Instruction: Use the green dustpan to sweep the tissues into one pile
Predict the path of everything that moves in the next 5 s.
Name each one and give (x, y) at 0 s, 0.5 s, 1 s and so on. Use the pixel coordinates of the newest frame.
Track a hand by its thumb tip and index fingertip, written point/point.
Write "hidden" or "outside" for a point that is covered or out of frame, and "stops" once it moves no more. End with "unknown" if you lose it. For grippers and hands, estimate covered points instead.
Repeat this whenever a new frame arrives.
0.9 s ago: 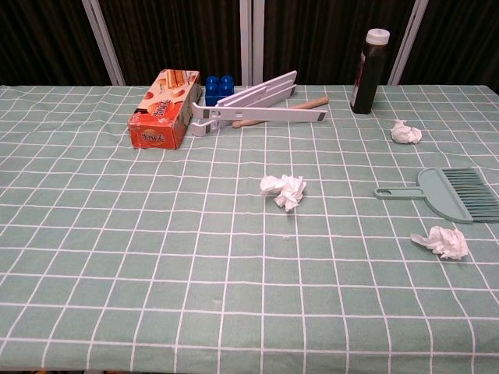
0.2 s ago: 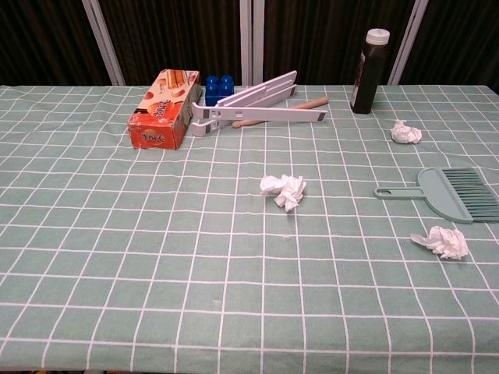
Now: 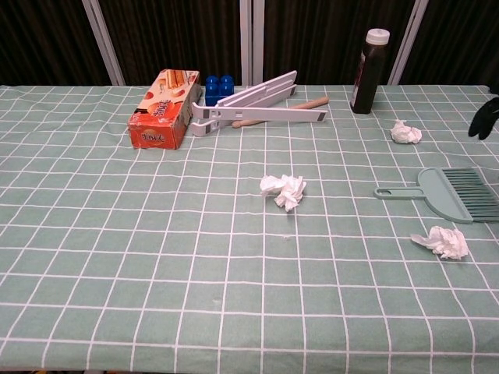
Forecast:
green hand brush: (447, 194) (447, 194) (449, 192) (456, 166) (430, 121) (391, 128) (368, 122) (362, 115) (368, 130) (349, 126) (361, 138)
round crumpled white tissue: (405, 133) (405, 133) (405, 133) (405, 133) (405, 133) hidden hidden (383, 143) (378, 147) (344, 168) (338, 170)
five-fingered robot hand: (497, 161)/(471, 135) (447, 189)/(424, 163) (411, 203)/(394, 179) (413, 168)/(401, 151) (395, 116)/(383, 100) (357, 120)/(346, 106) (339, 106)/(330, 91) (334, 95)/(327, 81) (337, 108)/(330, 95) (327, 93)/(320, 72) (335, 111)/(327, 95)

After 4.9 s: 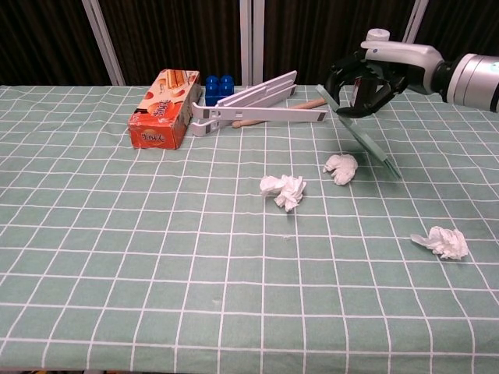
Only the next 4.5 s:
green hand brush: (364, 138) (341, 141) (396, 146) (453, 184) (398, 194) (333, 176) (348, 130) (450, 106) (422, 199) (416, 211)
round crumpled white tissue: (341, 168) (319, 178) (310, 182) stops
crumpled white tissue with a tail: (443, 242) (443, 242) (443, 242) (443, 242) (389, 227) (326, 207) (317, 204) stops
five-fingered robot hand: (338, 111)/(330, 96) (319, 108)/(310, 87) (382, 108)/(375, 80) (434, 146)/(430, 123) (374, 161)/(372, 143) (307, 143)/(307, 124) (325, 97)/(326, 74) (425, 78)/(421, 55) (429, 157)/(416, 158) outside

